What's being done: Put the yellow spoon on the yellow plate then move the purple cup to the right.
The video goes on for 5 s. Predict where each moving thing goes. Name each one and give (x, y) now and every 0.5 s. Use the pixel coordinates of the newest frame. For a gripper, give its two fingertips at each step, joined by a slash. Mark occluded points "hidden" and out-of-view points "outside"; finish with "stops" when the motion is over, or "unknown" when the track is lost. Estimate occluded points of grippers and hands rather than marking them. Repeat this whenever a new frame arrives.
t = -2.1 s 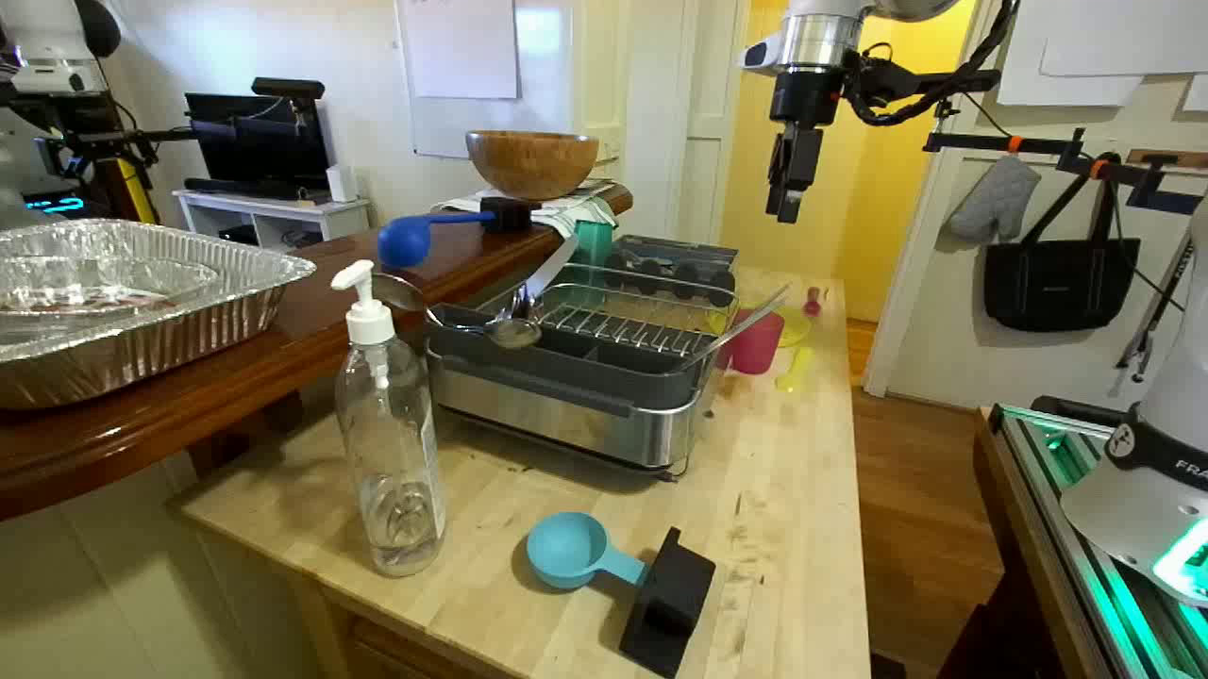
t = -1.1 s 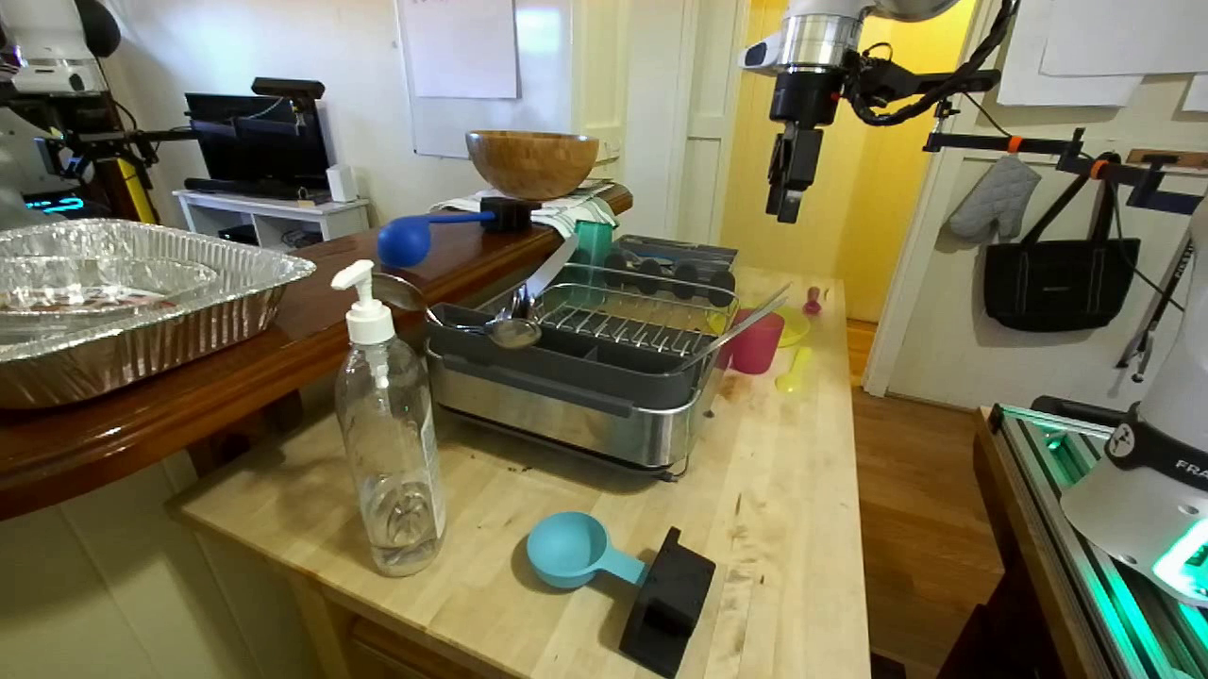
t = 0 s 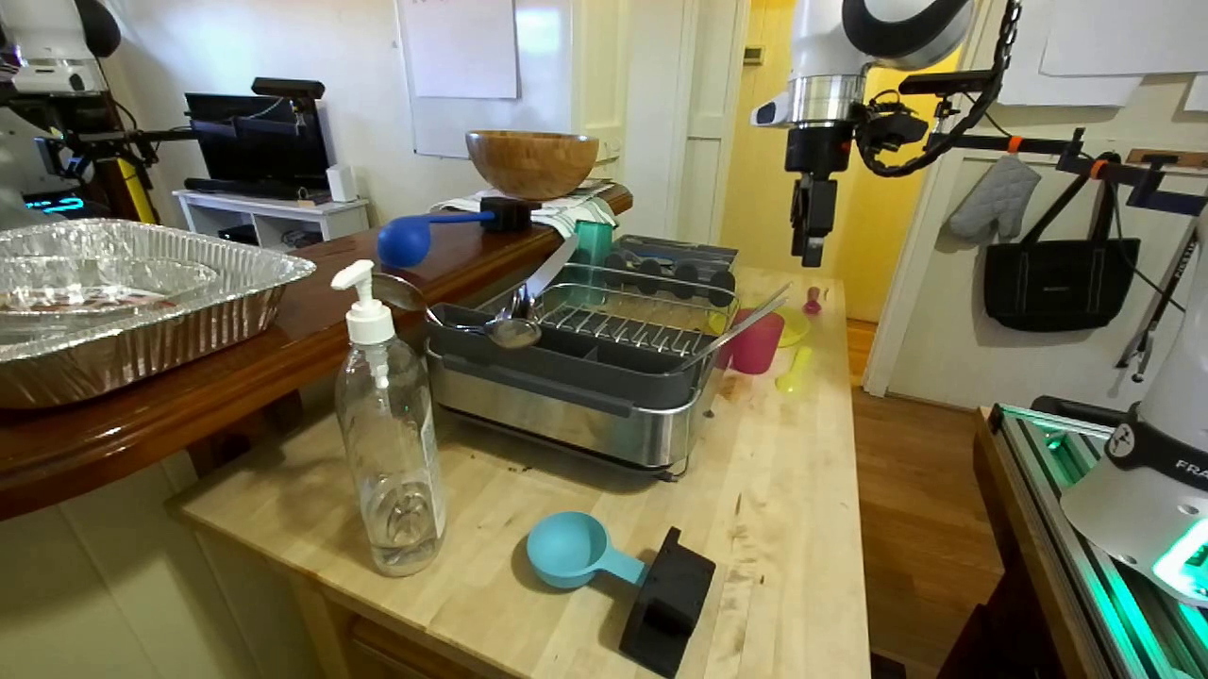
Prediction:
gripper: (799, 256)/(811, 267) (807, 279)/(824, 292) (809, 286)/(832, 300) (810, 298)/(838, 312) (805, 321)/(837, 340) (791, 336)/(820, 358) (784, 346)/(815, 369) (784, 356)/(816, 380) (787, 368)/(800, 380) stops

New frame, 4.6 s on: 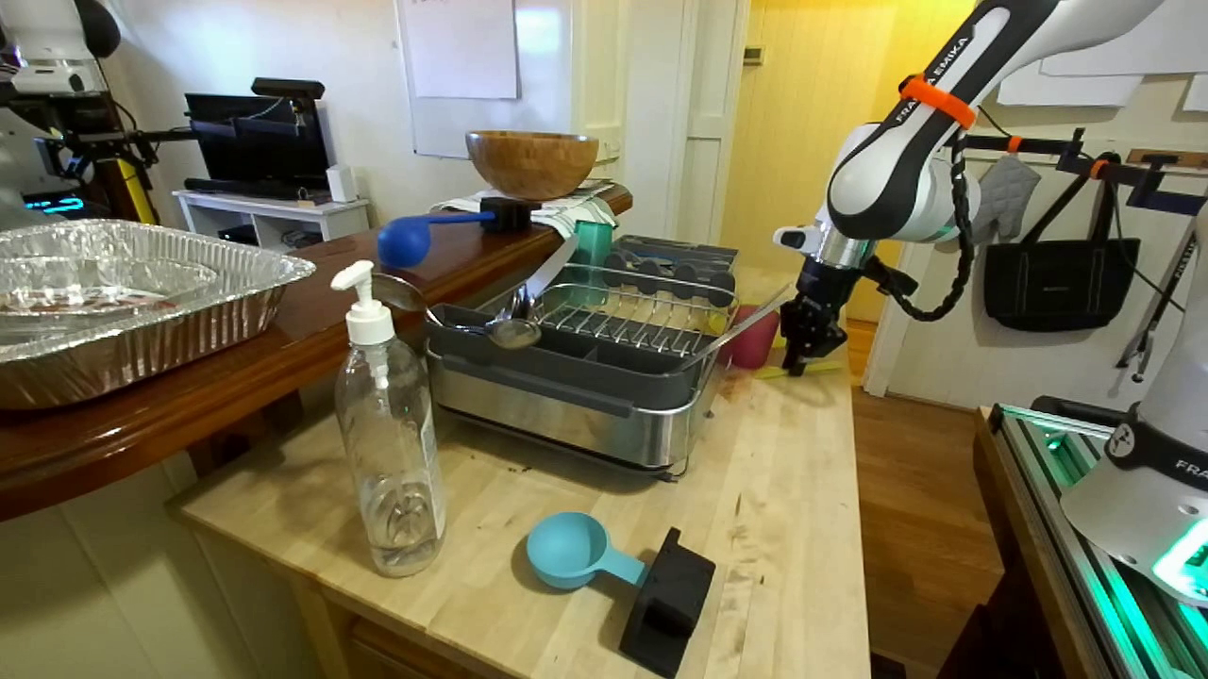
yellow spoon: (795, 370) (796, 375) (799, 356) (802, 334) (800, 303) (798, 271) (789, 257) hidden hidden hidden hidden
gripper: (788, 371)/(793, 375) (791, 376)/(797, 381) (796, 365)/(804, 369) (798, 334)/(806, 338) (796, 311)/(804, 315) (794, 272)/(800, 276) (790, 258)/(794, 261) (768, 286)/(770, 289) (746, 312)/(747, 315) (750, 324)/(751, 327) (749, 318)/(753, 328)

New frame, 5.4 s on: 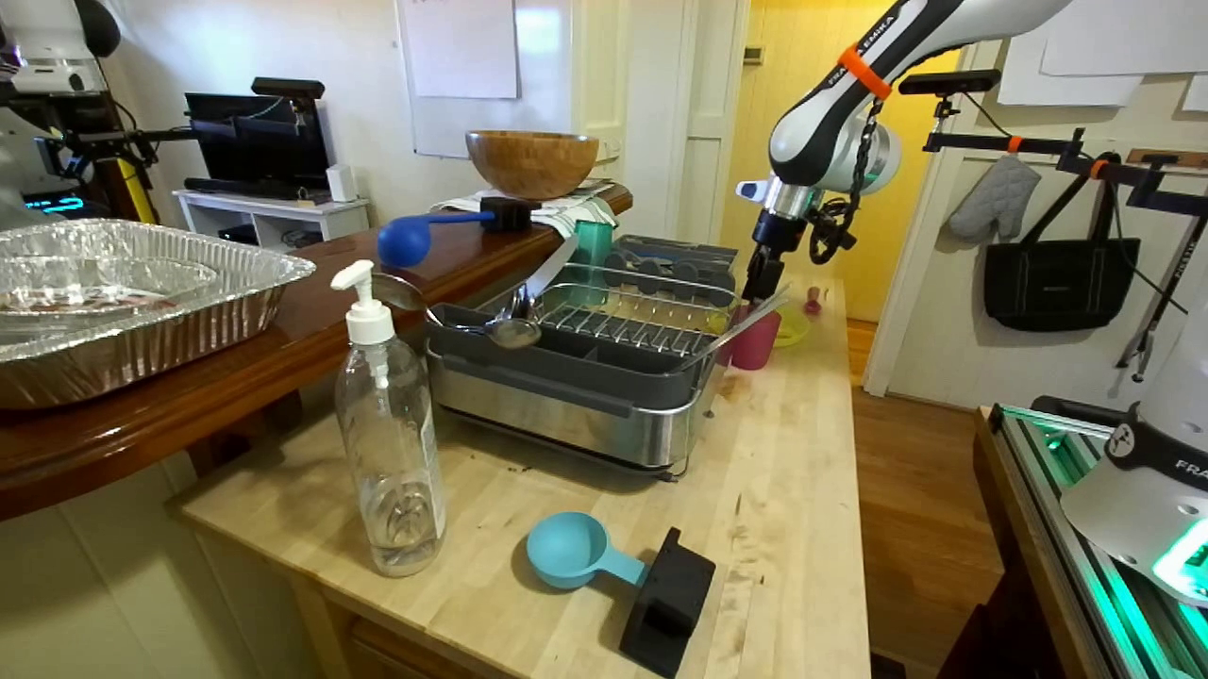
purple cup: (751, 338) (751, 338) (751, 338) (753, 338) (756, 340) (759, 341) (778, 318) (798, 292) (815, 271) (815, 265) (804, 266)
gripper: (746, 301)/(751, 318) (745, 283)/(750, 300) (744, 282)/(751, 301) (746, 304)/(753, 321) (746, 319)/(748, 324) (752, 322)/(753, 323) (768, 304)/(769, 305) (792, 272)/(793, 272) (813, 257)/(814, 258) (818, 250)/(818, 251) (808, 254)/(808, 255)

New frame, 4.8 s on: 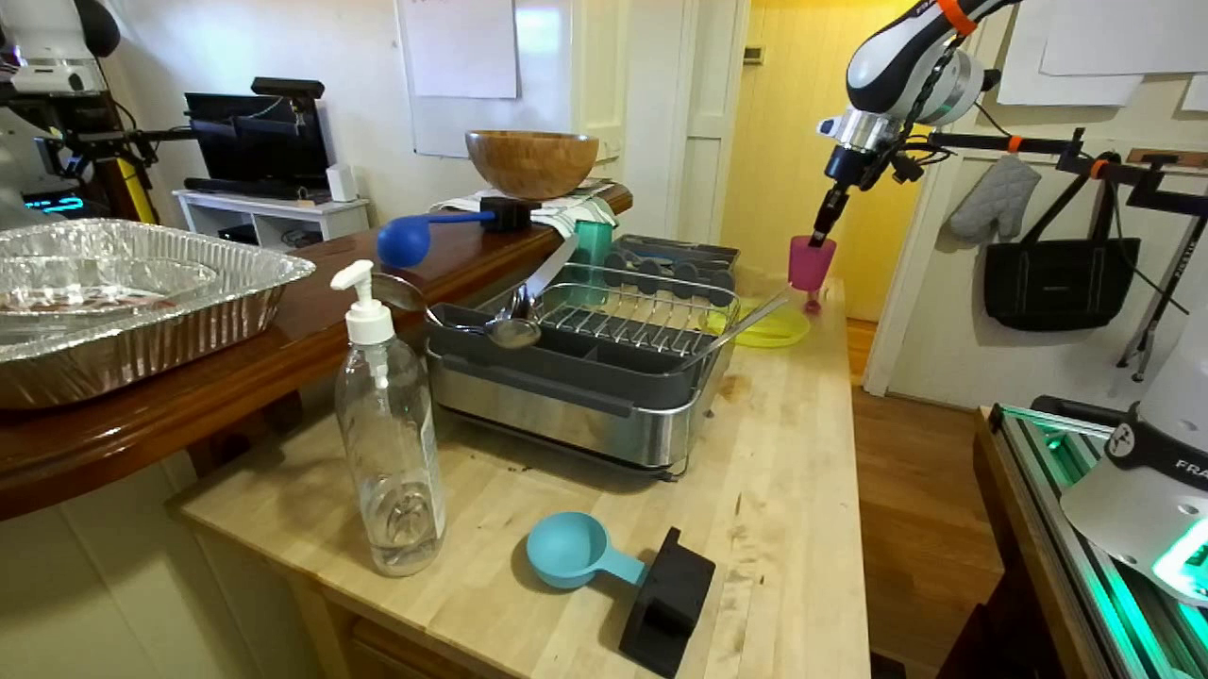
purple cup: (810, 264) (796, 269) (787, 274) (787, 275) (793, 275) stops
gripper: (813, 252)/(813, 252) (803, 259)/(802, 260) (796, 264)/(796, 264) (797, 266)/(795, 267) (805, 265)/(804, 266) (809, 265)/(805, 265) (817, 261)/(799, 265) (815, 248)/(792, 253) (798, 223)/(779, 228) (795, 210)/(783, 214) (801, 202)/(793, 208)

